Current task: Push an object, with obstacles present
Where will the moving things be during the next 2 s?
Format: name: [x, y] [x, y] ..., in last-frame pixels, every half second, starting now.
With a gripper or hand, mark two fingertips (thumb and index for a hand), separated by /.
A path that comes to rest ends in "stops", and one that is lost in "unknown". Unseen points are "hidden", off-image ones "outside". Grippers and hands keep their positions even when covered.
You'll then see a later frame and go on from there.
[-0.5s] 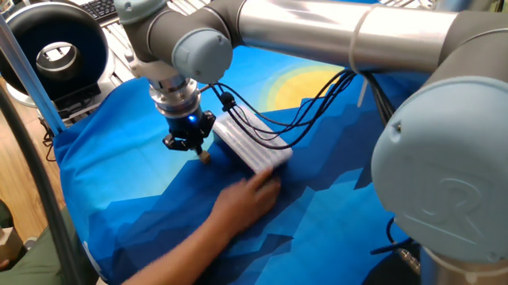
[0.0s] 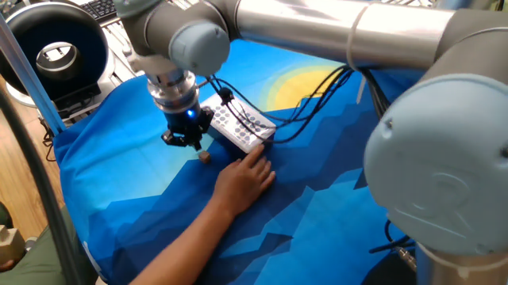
human hand: [239, 161]/[262, 146] [107, 169]/[136, 159] outside outside [179, 189]/[187, 195]
gripper: [194, 148]/[194, 147] [191, 128]/[191, 128] [193, 110]/[193, 109] [215, 83]/[215, 83] [235, 77]/[235, 77]

